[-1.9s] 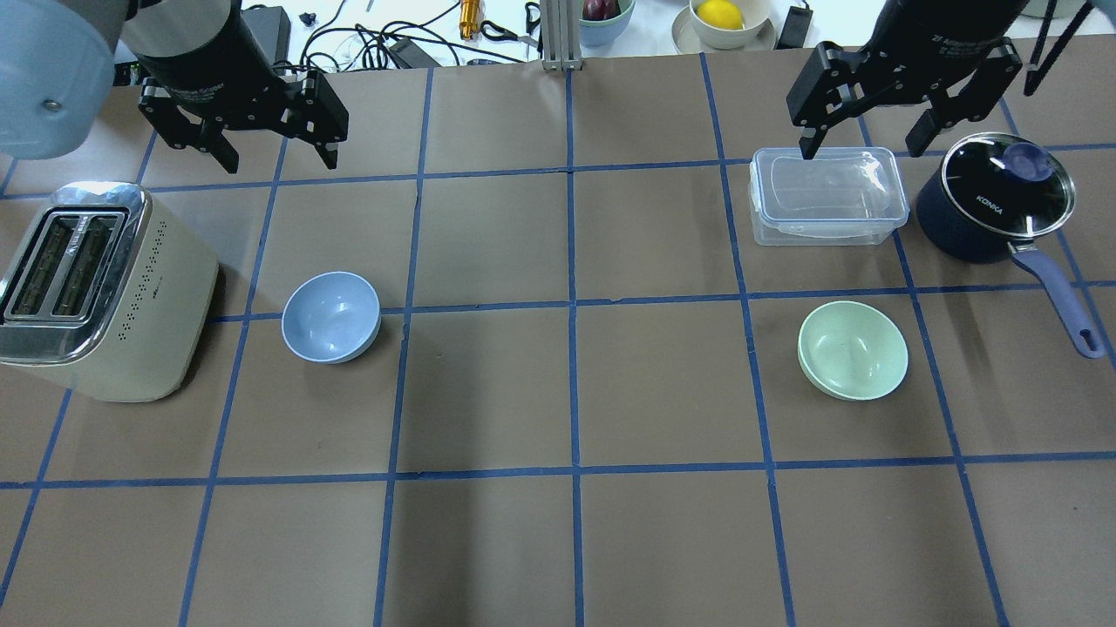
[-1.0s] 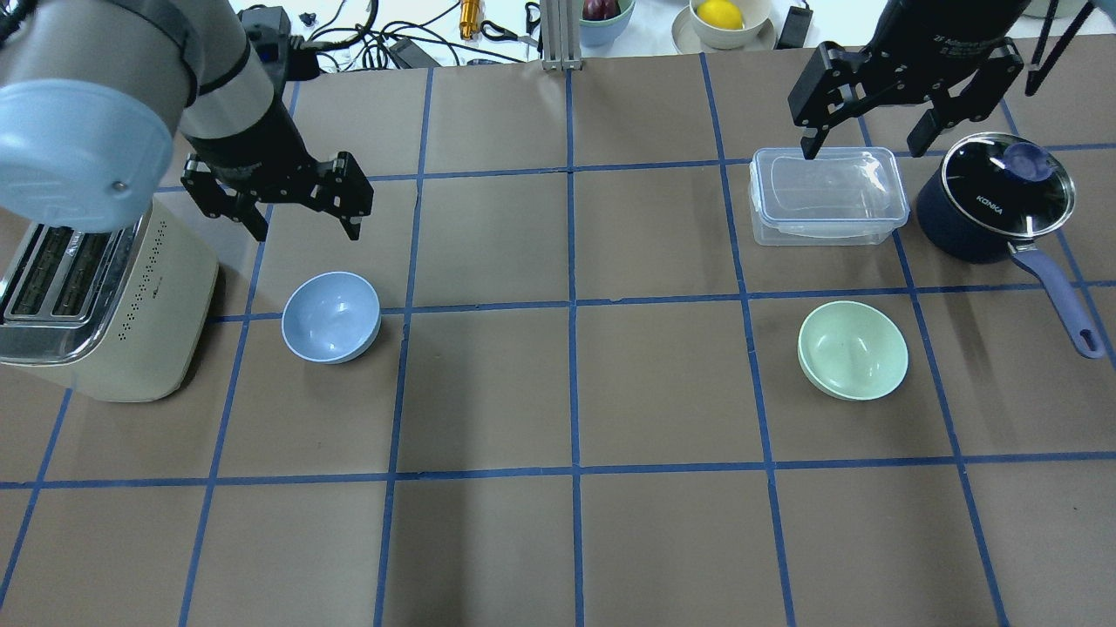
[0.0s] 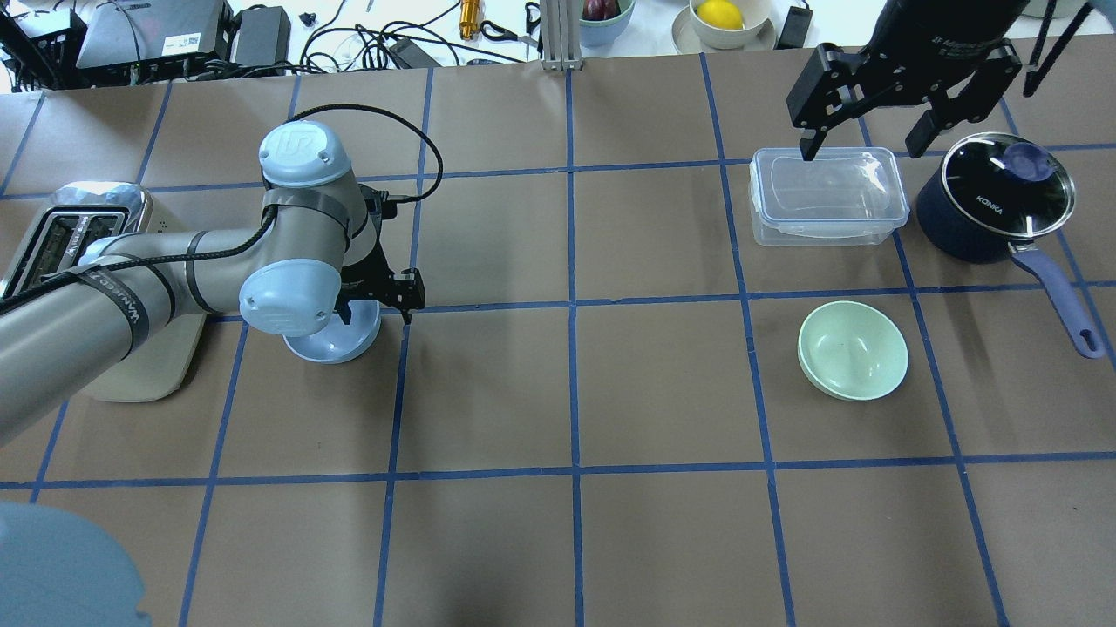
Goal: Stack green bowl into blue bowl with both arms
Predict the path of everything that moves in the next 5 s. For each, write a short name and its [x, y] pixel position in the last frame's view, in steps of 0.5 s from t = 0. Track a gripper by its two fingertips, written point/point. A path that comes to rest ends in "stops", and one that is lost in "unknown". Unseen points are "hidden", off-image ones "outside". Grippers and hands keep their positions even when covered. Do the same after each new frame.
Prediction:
blue bowl: [331, 319] [331, 322] [387, 303] [490, 317] [551, 319] [565, 308] stops
robot's left gripper: [350, 318]/[406, 317] [372, 329]/[388, 328] [434, 302]/[437, 302] [570, 321]/[573, 320] [594, 315]/[598, 314] [598, 298]/[608, 297] [474, 236]/[540, 233] [318, 193]/[398, 184] [249, 158]/[338, 150] [248, 162]/[338, 155] [253, 167]/[342, 161]
robot's right gripper: [808, 152]/[907, 150] [807, 153]/[905, 151] [807, 152]/[905, 150] [807, 152]/[905, 150] [808, 152]/[906, 150] [816, 157]/[912, 151] [882, 204]/[969, 196] [902, 287]/[977, 283] [887, 334]/[956, 332] [872, 351]/[934, 351] [885, 358]/[906, 358]

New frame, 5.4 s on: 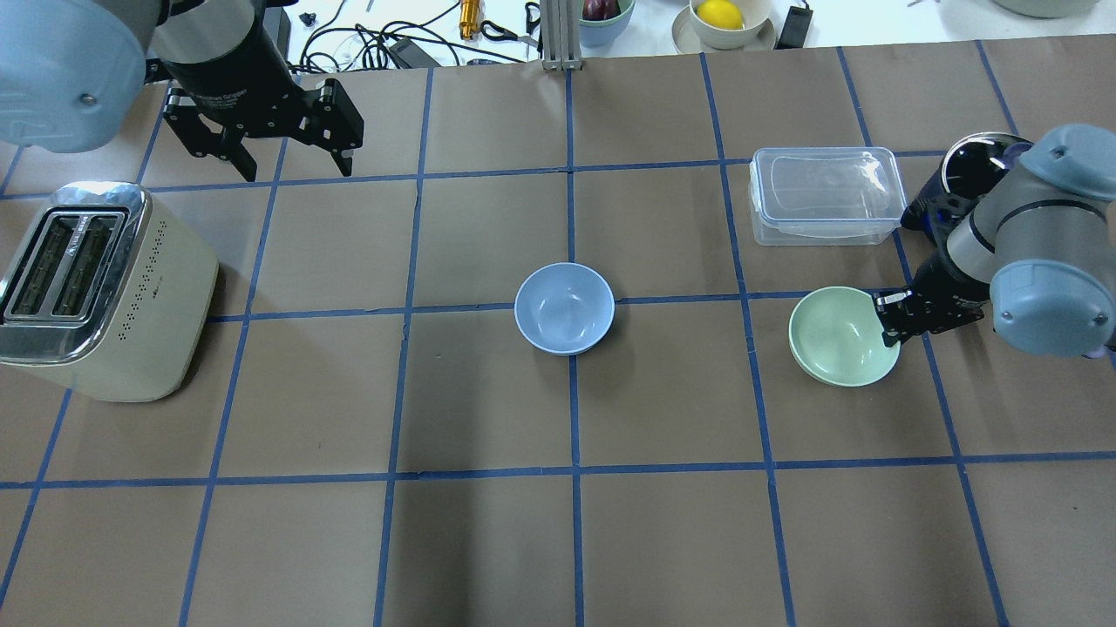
green bowl: [844, 336] [756, 284] [647, 278] [578, 292] [567, 298] stops
robot's right gripper: [888, 340]/[891, 341] [807, 291]/[810, 291] [689, 296]/[692, 297] [624, 308]/[627, 309] [615, 307]/[620, 308] [603, 295]/[641, 306] [627, 241]/[696, 255] [644, 191]/[730, 199] [700, 211]/[778, 205] [776, 215]/[854, 211] [780, 193]/[870, 195]

